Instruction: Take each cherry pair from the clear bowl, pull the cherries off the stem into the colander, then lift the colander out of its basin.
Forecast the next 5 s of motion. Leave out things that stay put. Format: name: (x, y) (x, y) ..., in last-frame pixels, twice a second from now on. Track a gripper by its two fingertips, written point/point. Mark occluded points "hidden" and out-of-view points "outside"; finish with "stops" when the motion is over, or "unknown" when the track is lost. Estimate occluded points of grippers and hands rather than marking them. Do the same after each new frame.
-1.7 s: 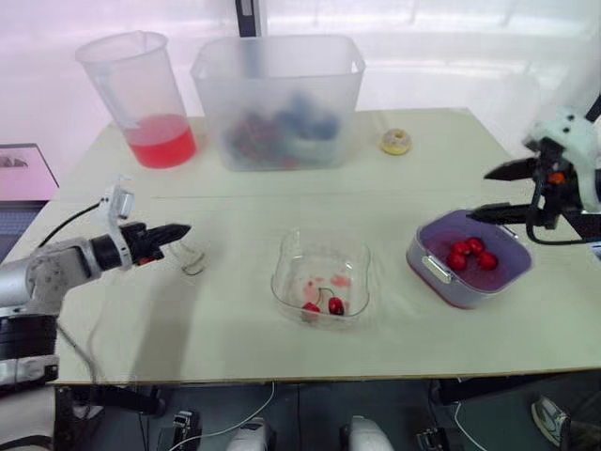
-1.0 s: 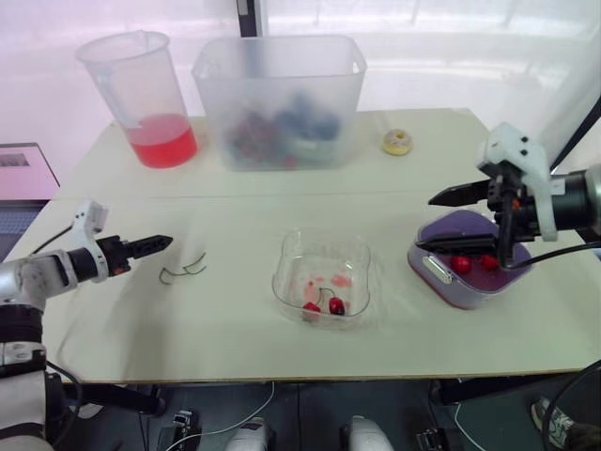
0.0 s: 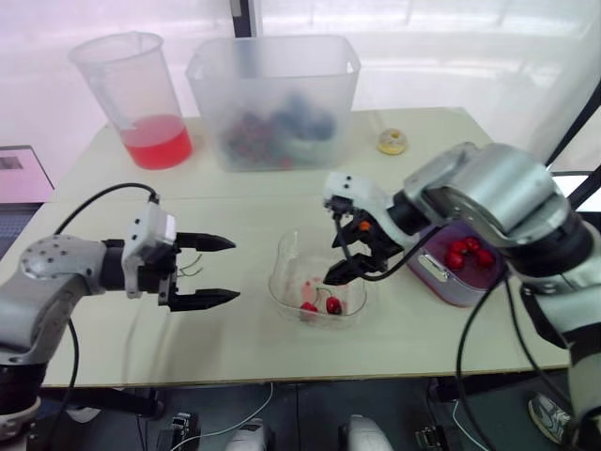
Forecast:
red cherry: (336, 305) (337, 304) (338, 303) (337, 285) (334, 231) (330, 134) (319, 135) (317, 147) (315, 149) (321, 161) (331, 176)
red cherry: (311, 311) (312, 312) (313, 313) (315, 297) (314, 247) (304, 155) (292, 157) (294, 166) (294, 167) (295, 179) (302, 193)
green forked cherry stem: (323, 293) (324, 293) (325, 293) (322, 276) (316, 221) (312, 119) (302, 121) (304, 131) (306, 131) (308, 145) (314, 160)
clear plastic bowl: (322, 280) (322, 280) (323, 280) (327, 281) (334, 283) stops
left gripper: (240, 294)/(237, 245) (246, 296)/(241, 247) (251, 297)/(246, 249) (256, 283)/(249, 238) (265, 234)/(254, 199) (279, 136)/(268, 124) (300, 125)/(288, 113) (309, 128)/(304, 123) (309, 122)/(306, 121) (312, 138)/(308, 135) (320, 154)/(316, 149)
right gripper: (322, 282)/(332, 246) (327, 294)/(335, 266) (331, 306)/(339, 286) (334, 293)/(339, 277) (334, 240)/(337, 223) (326, 143)/(331, 123) (314, 145)/(318, 125) (312, 163)/(316, 138) (313, 193)/(324, 143) (341, 180)/(366, 142) (321, 202)/(344, 164)

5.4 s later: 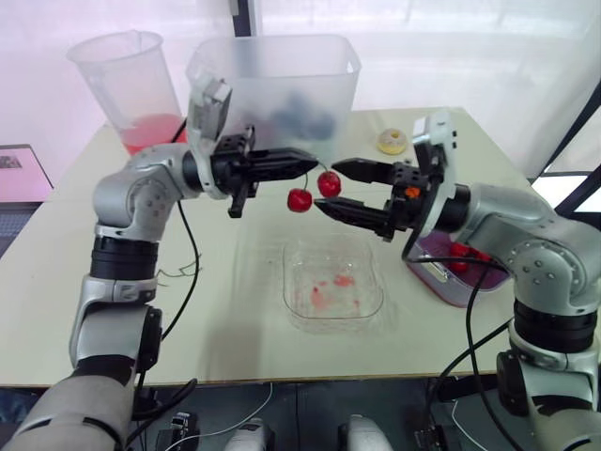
red cherry: (329, 184) (325, 185) (323, 186) (374, 203) (427, 225) (473, 254) (455, 249) (438, 245) stops
red cherry: (300, 200) (298, 198) (296, 200) (293, 198) (292, 197) (297, 200) (307, 196) (316, 192) (322, 189) (325, 188) (324, 193)
green forked cherry stem: (313, 166) (311, 165) (309, 167) (309, 169) (310, 172) (314, 175) (325, 170) (336, 165) stops
left gripper: (319, 163)/(316, 158) (317, 161)/(314, 156) (315, 163)/(312, 159) (316, 160)/(313, 156) (318, 159)/(314, 155) (322, 162)/(319, 158) (333, 156)/(330, 152) (344, 149)/(341, 145) stops
right gripper: (314, 202)/(331, 166) (310, 200)/(326, 175) (310, 196)/(324, 179) (362, 214)/(375, 196) (417, 235)/(427, 216) (457, 259)/(463, 236) (390, 236)/(399, 211) (322, 212)/(335, 186) (311, 205)/(323, 186) (314, 205)/(325, 194) (321, 213)/(328, 206)

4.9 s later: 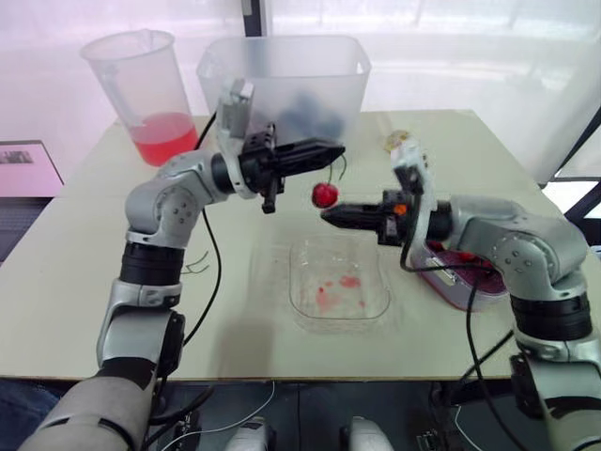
red cherry: (325, 195) (321, 189) (319, 184) (319, 185) (319, 186) (319, 186) (320, 205) (368, 224) (448, 225) (470, 256) (442, 258)
green forked cherry stem: (338, 165) (339, 161) (339, 158) (339, 158) (339, 158) (339, 158) (338, 159) (329, 159) (305, 164) (271, 180) (219, 238)
left gripper: (346, 148)/(342, 146) (347, 144)/(343, 141) (347, 141)/(344, 138) (347, 141)/(344, 138) (347, 141)/(344, 138) (347, 141)/(344, 138) (348, 141)/(344, 138) (341, 139)/(337, 136) (315, 146)/(312, 143) (279, 164)/(276, 162) (227, 229)/(224, 227)
right gripper: (320, 215)/(328, 209) (322, 206)/(330, 196) (321, 201)/(332, 180) (311, 208)/(326, 179) (308, 202)/(322, 178) (305, 194)/(319, 175) (308, 211)/(320, 195) (357, 230)/(368, 215) (436, 229)/(450, 209) (459, 254)/(478, 223) (457, 242)/(474, 205)

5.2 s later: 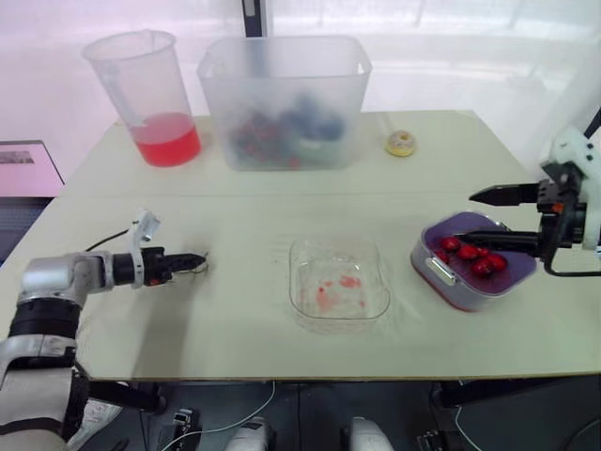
red cherry: (450, 243) (448, 243) (449, 244) (447, 243) (448, 243) (447, 240) (451, 231) (461, 214) (474, 202) (481, 193) (480, 196)
red cherry: (440, 256) (435, 254) (435, 252) (431, 250) (436, 252) (438, 250) (445, 238) (452, 218) (464, 207) (471, 203) (471, 206)
green forked cherry stem: (200, 266) (212, 262) stops
green forked cherry stem: (196, 264) (184, 255) stops
purple colander: (470, 257) (470, 257) (470, 257) (470, 257) (470, 257) (472, 255) (476, 247) (485, 234) (498, 222) (510, 210) (515, 207)
left gripper: (207, 259)/(204, 257) (182, 227)/(160, 222) (233, 234)/(228, 201) (254, 244)/(258, 198) (250, 249)/(248, 204) (250, 248)/(245, 203) (257, 249)/(252, 205) (267, 246)/(262, 201) (272, 240)/(268, 196) (277, 236)/(274, 191) (279, 239)/(277, 194)
right gripper: (453, 236)/(469, 197) (461, 238)/(478, 200) (471, 269)/(499, 230) (473, 286)/(505, 251) (430, 278)/(446, 247) (427, 272)/(438, 257) (434, 262)/(443, 253) (445, 250)/(454, 242) (463, 247)/(471, 238) (476, 247)/(484, 238) (483, 258)/(490, 247)

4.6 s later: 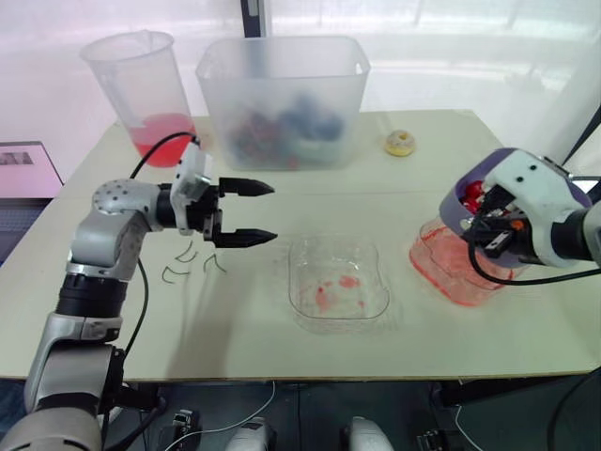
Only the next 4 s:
red cherry: (482, 191) (479, 197) (474, 210) (484, 199) (434, 182) (392, 170) (385, 181) (378, 191) (372, 199)
red cherry: (472, 203) (470, 207) (469, 214) (474, 202) (425, 186) (385, 175) (378, 186) (371, 197) (365, 206)
purple colander: (513, 208) (516, 207) (509, 212) (510, 199) (452, 177) (404, 162) (394, 177) (384, 192) (376, 204)
left gripper: (278, 236)/(275, 190) (279, 240)/(277, 195) (276, 240)/(274, 195) (271, 243)/(269, 199) (260, 250)/(253, 208) (249, 254)/(236, 214) (236, 248)/(221, 213) (223, 242)/(205, 212) (213, 238)/(193, 211)
right gripper: (479, 247)/(486, 238) (484, 260)/(491, 250) (482, 268)/(489, 257) (481, 248)/(488, 239) (433, 219)/(439, 210) (403, 197)/(411, 186) (448, 200)/(464, 180) (494, 203)/(517, 175) (530, 205)/(560, 170)

